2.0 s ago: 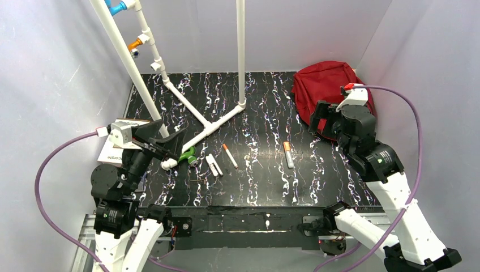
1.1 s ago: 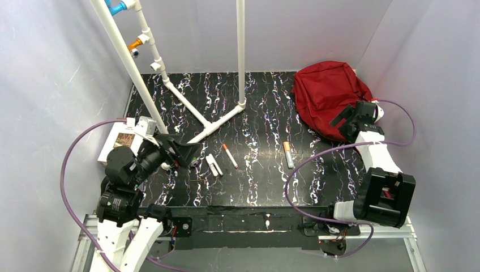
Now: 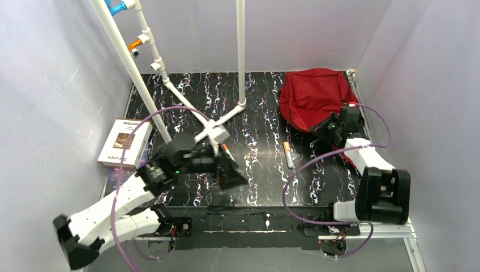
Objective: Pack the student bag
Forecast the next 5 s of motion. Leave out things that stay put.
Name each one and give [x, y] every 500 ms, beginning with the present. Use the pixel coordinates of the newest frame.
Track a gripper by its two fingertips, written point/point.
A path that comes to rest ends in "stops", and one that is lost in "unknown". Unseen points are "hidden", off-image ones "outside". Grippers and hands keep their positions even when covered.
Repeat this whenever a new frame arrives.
red backpack: [318, 101] [289, 119] [288, 122] [288, 120] [288, 118] [292, 113] [294, 108] [291, 106] [281, 129] [277, 138] [277, 140]
left gripper: [238, 165]/[248, 182] [258, 130]/[271, 155] [266, 125]/[285, 147] [273, 129]/[281, 139] [276, 129]/[276, 131] [277, 112]/[276, 115] [280, 98]/[279, 101] [278, 102]/[277, 105] [264, 142]/[263, 145] [256, 158]/[257, 161] [244, 141]/[258, 164]
right gripper: [312, 129]/[318, 136] [298, 147]/[305, 154] [296, 151]/[304, 157] [304, 152]/[314, 161] [305, 151]/[317, 162] [313, 153]/[324, 164] [298, 141]/[305, 150] [289, 125]/[297, 135] [302, 148]/[310, 159] [308, 135]/[307, 153] [312, 134]/[307, 153]

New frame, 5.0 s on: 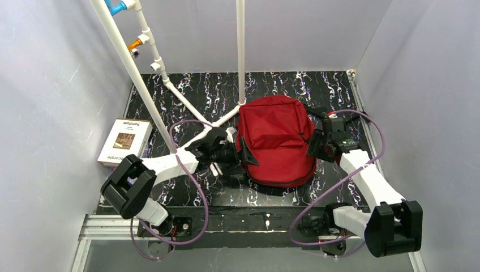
red backpack: [277, 141] [276, 139] [276, 131] [278, 127] [290, 122] [302, 116] [298, 107] [296, 108] [283, 131] stops
grey highlighter with orange cap: hidden hidden hidden [289, 156] [289, 156] [289, 156] [289, 156] [289, 156] [292, 175] stops
left gripper: [242, 138]/[259, 164] [244, 145]/[255, 172] [240, 135]/[261, 162] [255, 134]/[274, 162] [270, 131]/[278, 159] [281, 115]/[279, 142] [276, 94]/[272, 118] [274, 104]/[270, 130] [261, 110]/[263, 139] [254, 126]/[257, 149] [248, 139]/[253, 156]
right gripper: [313, 135]/[307, 154] [306, 141]/[303, 149] [293, 120]/[295, 123] [294, 113]/[296, 116] [304, 109]/[306, 112] [312, 108]/[314, 111] [312, 108]/[314, 113] [305, 133]/[309, 139] [284, 160]/[290, 167] [280, 158]/[289, 165] [279, 155]/[289, 162]

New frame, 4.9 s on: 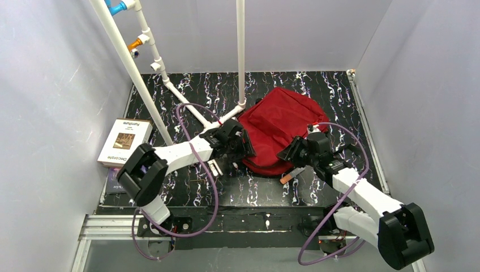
left gripper: [248, 138]/[253, 156] [247, 142]/[252, 157] [246, 145]/[251, 158] [245, 147]/[250, 159] [245, 147]/[250, 159] [245, 147]/[250, 159] [246, 147]/[250, 158] [249, 144]/[253, 153] [243, 132]/[253, 157] [271, 141]/[272, 167] [275, 150]/[270, 170]
right gripper: [277, 155]/[288, 162] [285, 155]/[293, 162] [292, 156]/[297, 162] [288, 153]/[293, 163] [274, 145]/[281, 161] [280, 143]/[286, 155] [285, 142]/[288, 154] [266, 161]/[271, 169] [268, 148]/[267, 166] [290, 147]/[298, 156] [290, 153]/[298, 162]

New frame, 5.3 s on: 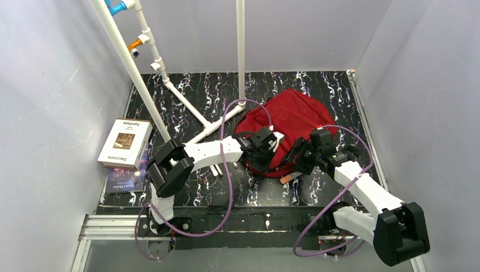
red backpack: [285, 132] [286, 131] [289, 128] [294, 127] [297, 127] [296, 129] [295, 131] [297, 131] [300, 132] [302, 133] [303, 135]
grey highlighter with orange cap: [293, 175] [293, 175] [293, 175] [293, 176] [294, 177] [294, 178] [295, 180] [295, 181] [295, 182] stops
left gripper: [275, 156]/[267, 171] [269, 160]/[263, 172] [256, 161]/[253, 168] [264, 159]/[264, 167] [269, 160]/[270, 169] [260, 153]/[259, 163] [256, 125]/[250, 141] [263, 116]/[256, 128] [264, 119]/[260, 127] [261, 119]/[256, 128] [258, 119]/[253, 128]
right gripper: [287, 157]/[295, 167] [295, 158]/[301, 165] [304, 146]/[309, 154] [292, 155]/[299, 163] [287, 158]/[294, 168] [296, 153]/[302, 163] [304, 155]/[309, 162] [300, 154]/[305, 163] [285, 139]/[286, 160] [265, 142]/[268, 160] [254, 150]/[260, 162]

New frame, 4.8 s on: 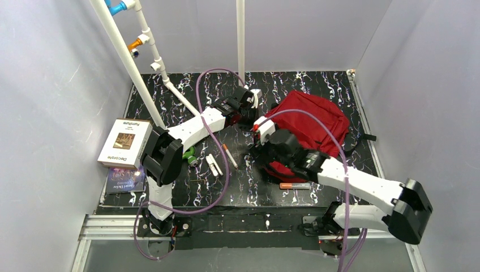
left gripper: [258, 118]/[253, 128] [257, 120]/[253, 130] [254, 117]/[250, 126] [262, 111]/[258, 119] [252, 113]/[251, 127] [230, 122]/[232, 147] [176, 143]/[184, 173] [159, 142]/[167, 165] [144, 143]/[117, 160] [137, 126]/[107, 139] [134, 112]/[126, 120]
right gripper: [251, 150]/[258, 162] [258, 150]/[263, 162] [264, 156]/[269, 168] [270, 156]/[275, 168] [271, 146]/[274, 158] [267, 131]/[269, 144] [263, 128]/[266, 144] [259, 120]/[263, 139] [254, 110]/[258, 133] [235, 109]/[235, 132] [214, 108]/[211, 131]

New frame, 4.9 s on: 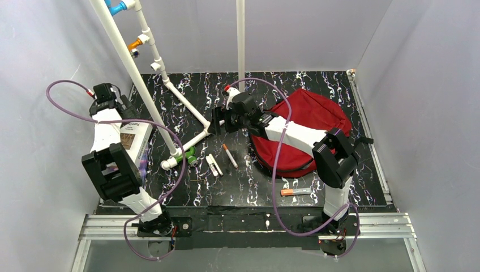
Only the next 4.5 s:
thick white book: [125, 143] [125, 143] [125, 143] [126, 142] [128, 139] [130, 137] [131, 137] [131, 137] [132, 138] [138, 135]
left gripper: [132, 107]/[125, 115] [140, 135]/[127, 146] [139, 142]/[126, 153] [145, 140]/[134, 153] [157, 140]/[147, 153] [143, 138]/[134, 151] [134, 136]/[126, 149] [136, 133]/[119, 144] [133, 129]/[98, 136] [132, 121]/[135, 135]
right gripper: [215, 110]/[212, 133] [207, 99]/[202, 122] [204, 96]/[198, 119] [201, 97]/[194, 118] [193, 102]/[186, 120] [190, 104]/[184, 121] [189, 102]/[183, 120] [186, 102]/[180, 120] [181, 102]/[175, 122] [181, 102]/[175, 122]

